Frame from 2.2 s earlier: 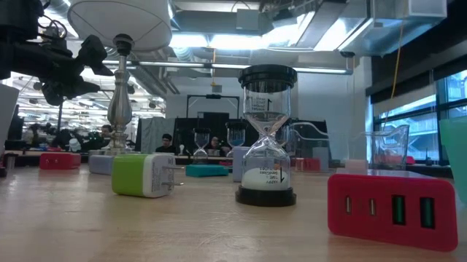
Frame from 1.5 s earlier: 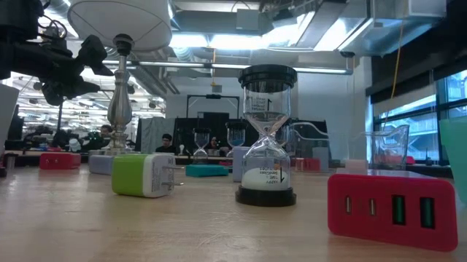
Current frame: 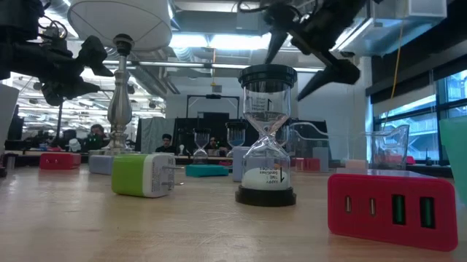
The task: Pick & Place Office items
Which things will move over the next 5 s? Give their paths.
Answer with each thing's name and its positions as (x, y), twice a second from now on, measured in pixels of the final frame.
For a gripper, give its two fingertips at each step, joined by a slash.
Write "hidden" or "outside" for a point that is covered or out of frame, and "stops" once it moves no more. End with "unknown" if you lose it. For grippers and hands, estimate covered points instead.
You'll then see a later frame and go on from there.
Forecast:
orange sand hourglass: (285, 143) (285, 143) (285, 143) (285, 143) (285, 143) (285, 143) (282, 143) (303, 104) (363, 65) hidden hidden
robot's right gripper: (262, 74)/(295, 100) (256, 81)/(291, 95) (254, 101)/(292, 112) (256, 120)/(295, 127) (259, 123)/(300, 129) (260, 137)/(299, 141) (267, 137)/(288, 140) (290, 88)/(313, 92) (364, 41)/(400, 43) outside outside

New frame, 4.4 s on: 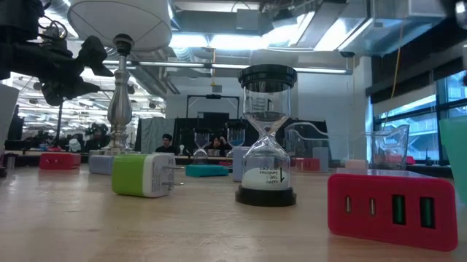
robot's right gripper: (461, 13)/outside outside outside outside outside outside outside outside outside outside outside

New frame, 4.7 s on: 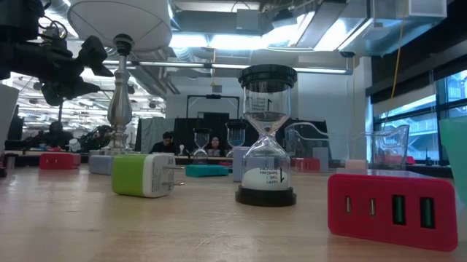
blue sand hourglass: (236, 146) (236, 146) (236, 146) (236, 146) (236, 146) (236, 146) (236, 145) (236, 143) (236, 142) (234, 119) (265, 77)
robot's right gripper: outside (386, 9)/(463, 11) (260, 52)/(301, 63) (242, 80)/(276, 91) (232, 103)/(263, 112) (224, 121)/(254, 128) (223, 132)/(252, 136) (227, 131)/(247, 135) (226, 129)/(245, 134) (226, 106)/(246, 112) (233, 63)/(254, 69)

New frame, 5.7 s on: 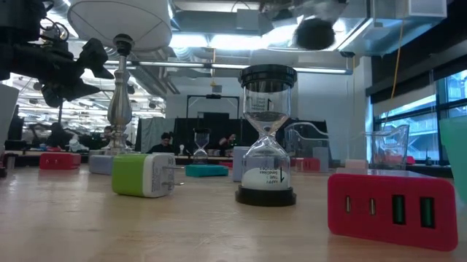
robot's right gripper: outside outside outside outside outside outside outside outside/(369, 6) (240, 7)/(302, 50) (222, 50)/(281, 85) (229, 93)/(289, 117)

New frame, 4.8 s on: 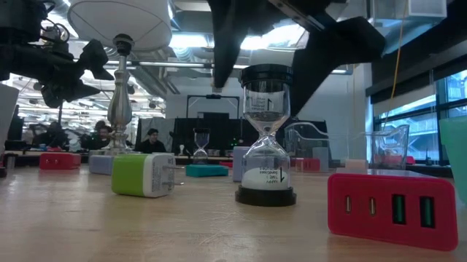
robot's right gripper: (223, 88)/(285, 115) (239, 98)/(281, 113) (267, 81)/(309, 96) outside/(351, 14) outside outside outside outside outside outside outside

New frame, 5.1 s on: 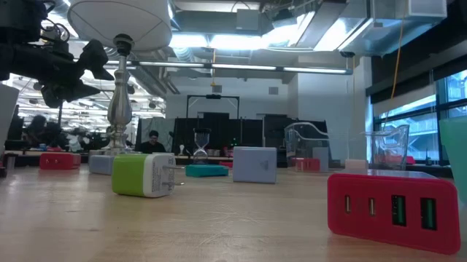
lavender USB charger: (255, 165) (255, 165) (255, 165) (255, 165) (255, 165) (255, 165) (255, 165) (255, 165) (257, 165) (268, 156) (277, 146)
robot's right gripper: outside (391, 11)/outside (312, 51)/(370, 62) (262, 78)/(305, 96) (233, 89)/(259, 107) (239, 134)/(256, 137) (244, 170)/(261, 167) (246, 173)/(263, 169) (250, 173)/(261, 170) (258, 172)/(264, 172) (273, 117)/(280, 118)

